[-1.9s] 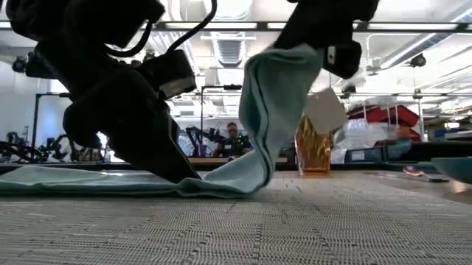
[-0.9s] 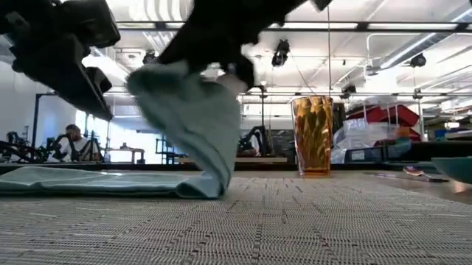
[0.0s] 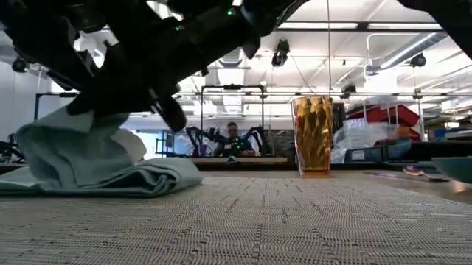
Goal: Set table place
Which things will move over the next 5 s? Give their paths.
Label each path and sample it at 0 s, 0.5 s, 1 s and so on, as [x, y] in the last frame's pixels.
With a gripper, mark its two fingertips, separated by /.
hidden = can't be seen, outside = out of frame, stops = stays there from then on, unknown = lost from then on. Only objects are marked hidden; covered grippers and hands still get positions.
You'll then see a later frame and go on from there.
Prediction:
light teal cloth napkin: [92, 163] [87, 163] [88, 175] stops
left gripper: [90, 94]/[99, 90] [90, 94]/[99, 90] [91, 95]/[100, 91] [99, 97]/[108, 94] [69, 140]/[76, 137] [21, 150]/[29, 149] [17, 160]/[26, 159] [13, 170]/[23, 169] [5, 162]/[13, 160] [2, 162]/[9, 160] [7, 160]/[18, 159]
right gripper: [67, 109]/[72, 114] [59, 110]/[63, 116] [52, 105]/[69, 121] [87, 87]/[106, 114] [119, 133]/[137, 139] [131, 147]/[143, 152] [131, 149]/[142, 153] stops

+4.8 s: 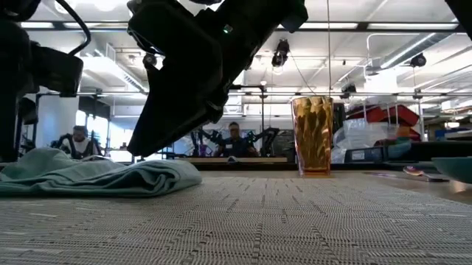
left gripper: [4, 163]/[16, 162] [10, 155]/[21, 154] [15, 149]/[25, 147] [15, 150]/[25, 149] [12, 154]/[22, 152] [6, 160]/[17, 156] [3, 169]/[15, 163] [8, 167]/[19, 164] [2, 162]/[6, 159] [0, 159]/[1, 157] [10, 112]/[18, 109]
right gripper: [128, 151]/[140, 156] [128, 151]/[140, 156] [131, 140]/[143, 148] [141, 111]/[156, 125] [140, 110]/[156, 126] [131, 103]/[149, 122] [129, 102]/[146, 119] [128, 102]/[145, 118] [130, 105]/[146, 120] [131, 106]/[147, 121] [130, 94]/[147, 111]

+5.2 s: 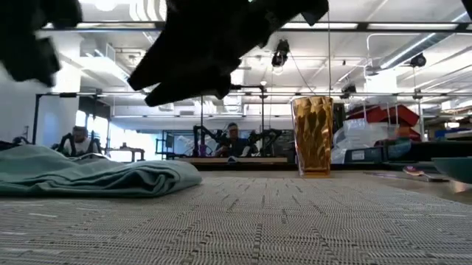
left gripper: [16, 81]/[29, 78] [46, 178]/[65, 175] [38, 178]/[56, 177] [31, 175]/[47, 172] [24, 166]/[35, 165] [59, 96]/[91, 88] [149, 94]/[157, 91] [162, 118]/[176, 121] [163, 170]/[175, 166] [156, 174]/[168, 172] [157, 172]/[164, 169]
right gripper: [130, 85]/[147, 104] [119, 169]/[131, 171] [167, 169]/[178, 171] [117, 156]/[131, 160] [184, 139]/[195, 144] [266, 146]/[273, 148] [257, 153]/[264, 161] [255, 153]/[262, 161] [260, 165]/[265, 172] [259, 162]/[263, 170] [271, 177]/[277, 183]

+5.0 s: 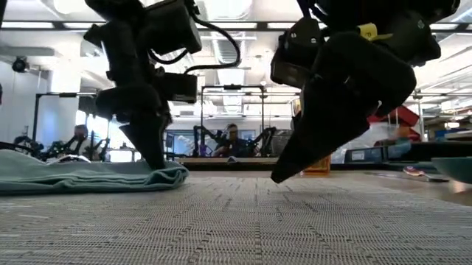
light teal cloth napkin: [75, 176] [59, 173] [41, 174] [29, 174] [23, 174] [20, 174] [19, 176] [13, 177] stops
left gripper: [157, 172]/[164, 169] [104, 166]/[111, 166] [58, 170]/[66, 169] [31, 167]/[39, 166] [17, 161]/[25, 160] outside outside outside outside outside outside

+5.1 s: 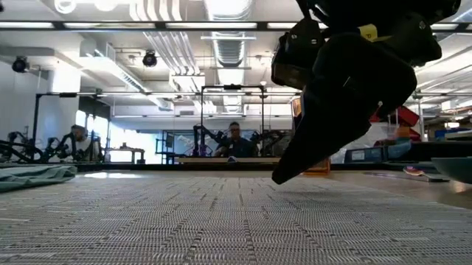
left gripper: outside outside outside outside [6, 153]/[31, 158] [1, 176]/[13, 177] [0, 185]/[1, 185] [0, 167]/[0, 166] [39, 117]/[42, 114] [100, 82]/[107, 77] [105, 87]/[111, 82]
right gripper: [271, 179]/[278, 184] [271, 178]/[277, 183] [270, 177]/[277, 182] [269, 177]/[276, 182] [269, 177]/[276, 182] [269, 177]/[276, 182] [269, 177]/[276, 182] [268, 175]/[274, 181] [246, 149]/[253, 159] [232, 98]/[239, 112] [269, 60]/[275, 71]

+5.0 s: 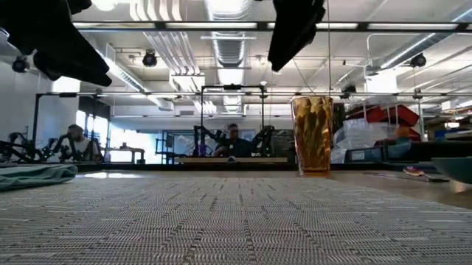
iridescent metal fork: hidden hidden hidden hidden hidden hidden [465, 155] [420, 101] [305, 76] [205, 63] [150, 50]
left gripper: [105, 87]/[111, 82] [107, 81]/[113, 76] [109, 82]/[115, 78] [110, 92]/[116, 88] [111, 93]/[117, 89] [111, 94]/[117, 90] [111, 94]/[117, 90] [112, 93]/[118, 89] [74, 76]/[82, 71] [56, 63]/[63, 53] [82, 64]/[83, 42]
right gripper: [269, 60]/[275, 71] [325, 61]/[333, 72] [407, 75]/[415, 93] [471, 122]/[471, 129] [471, 142]/[471, 147] [471, 162]/[471, 165] [471, 153]/[471, 155] [427, 102]/[431, 105] [289, 68]/[296, 74] [180, 46]/[187, 54] [144, 33]/[150, 40]

